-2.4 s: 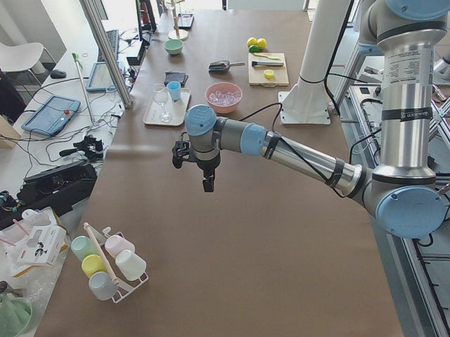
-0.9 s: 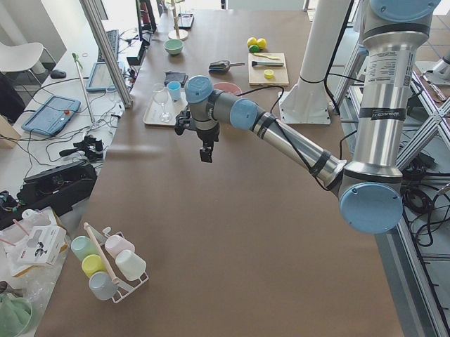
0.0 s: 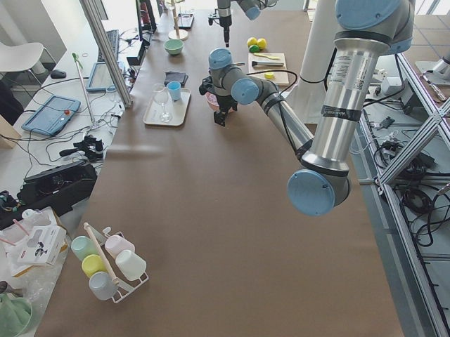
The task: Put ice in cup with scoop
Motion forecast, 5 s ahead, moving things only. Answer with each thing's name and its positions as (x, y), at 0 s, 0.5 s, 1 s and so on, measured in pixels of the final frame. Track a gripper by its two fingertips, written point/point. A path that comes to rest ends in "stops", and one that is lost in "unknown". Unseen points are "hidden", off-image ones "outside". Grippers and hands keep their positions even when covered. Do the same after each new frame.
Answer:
metal scoop: (222, 66) (222, 66) (222, 66) (222, 66) (222, 66) (222, 65) (223, 63) (220, 56) (217, 48) (215, 44) (215, 44)
robot's left gripper: (223, 126)/(234, 112) (229, 118)/(242, 106) (233, 114)/(247, 106) (235, 111)/(250, 103) (240, 107)/(255, 101) (238, 110)/(253, 105) (234, 114)/(248, 109) (230, 116)/(243, 112) (224, 117)/(237, 112) (220, 115)/(234, 113) (218, 114)/(233, 112)
robot's right gripper: (227, 45)/(227, 38) (235, 62)/(235, 54) (238, 66)/(238, 58) (239, 67)/(239, 59) (238, 69)/(239, 62) (239, 68)/(239, 65) (239, 65)/(240, 63) (235, 51)/(235, 49) (231, 43)/(230, 41) (234, 37)/(232, 35) (232, 33)/(230, 31)

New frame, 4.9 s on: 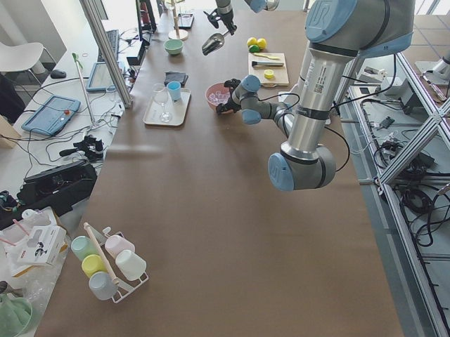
metal scoop: (214, 43) (217, 51) (222, 59) (228, 67) (233, 74) (230, 78) (227, 82) (227, 84) stops
robot's right gripper: (232, 33)/(230, 31) (234, 37)/(232, 35) (242, 45)/(239, 43) (246, 45)/(243, 44) (242, 47)/(238, 46) (237, 50)/(234, 49) (234, 56)/(231, 55) (234, 62)/(231, 61) (235, 64)/(232, 63) (235, 65)/(232, 64) (233, 67)/(230, 67)

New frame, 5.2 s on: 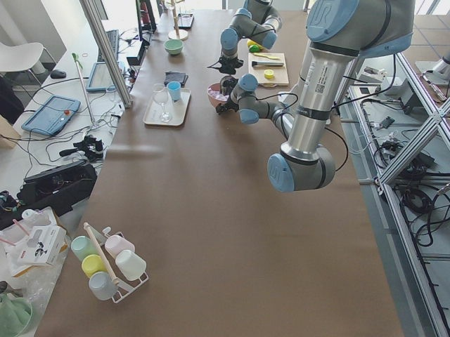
robot's right gripper: (233, 68)/(230, 68) (231, 72)/(228, 71) (230, 74)/(227, 74) (230, 76)/(226, 76) (227, 75)/(224, 75) (227, 78)/(224, 78) stops

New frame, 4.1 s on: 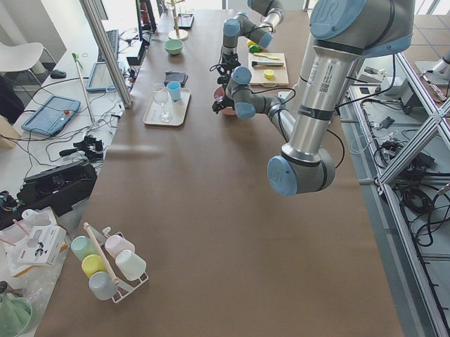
metal scoop: (227, 87) (226, 87) (225, 86) (223, 85) (215, 81) (202, 75) (192, 66) (186, 62) (181, 61) stops
robot's left gripper: (217, 113)/(232, 109) (217, 113)/(232, 109) (220, 113)/(235, 109) (223, 114)/(238, 110) (222, 118)/(238, 113) (216, 128)/(231, 120) (213, 138)/(228, 130) (208, 140)/(224, 132) (200, 145)/(215, 136) (194, 168)/(208, 154) (193, 196)/(203, 177)
robot's right gripper: (228, 79)/(225, 79) (228, 80)/(225, 80) (227, 80)/(224, 81) (224, 78)/(221, 78) (220, 76)/(217, 75) (216, 72)/(213, 71) (210, 64)/(208, 63) (207, 58)/(206, 56) (202, 59)/(202, 58) (201, 61)/(200, 59) (204, 58)/(203, 56)

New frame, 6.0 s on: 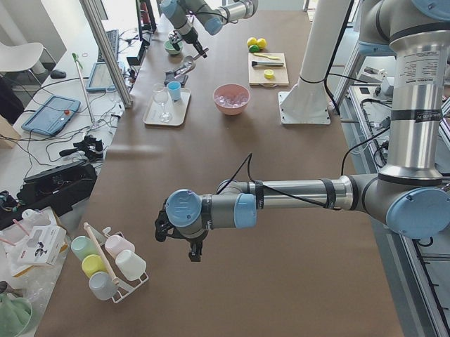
metal scoop: (186, 66) (187, 65) (188, 65) (188, 65) (189, 64) (192, 63) (195, 62) (201, 53) (206, 43) (212, 37) (217, 47)
robot's right gripper: (206, 55)/(205, 53) (207, 54)/(206, 52) (208, 53)/(206, 51) (208, 53)/(207, 51) (208, 53)/(207, 51) (209, 53)/(208, 51) (215, 51)/(214, 49) (227, 41)/(226, 39) (228, 35)/(228, 33) (229, 34)/(229, 32) (233, 42)/(233, 40)

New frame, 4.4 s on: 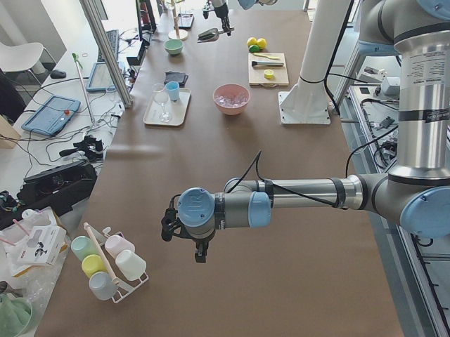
metal scoop: (211, 35) (216, 45) (221, 54) (224, 61) stops
robot's left gripper: (203, 254)/(207, 226) (207, 252)/(210, 225) (206, 252)/(210, 225) (206, 251)/(209, 224) (206, 251)/(209, 223) (207, 253)/(210, 225) (205, 251)/(208, 224) (205, 255)/(208, 228) (207, 257)/(208, 229) (209, 259)/(208, 231) (210, 260)/(210, 232)
robot's right gripper: (229, 34)/(229, 32) (231, 39)/(231, 37) (240, 53)/(240, 51) (241, 62)/(241, 60) (240, 65)/(240, 63) (240, 67)/(240, 62) (239, 67)/(239, 58) (233, 57)/(232, 49) (227, 34)/(227, 26) (228, 9)/(227, 2) (232, 2)/outside

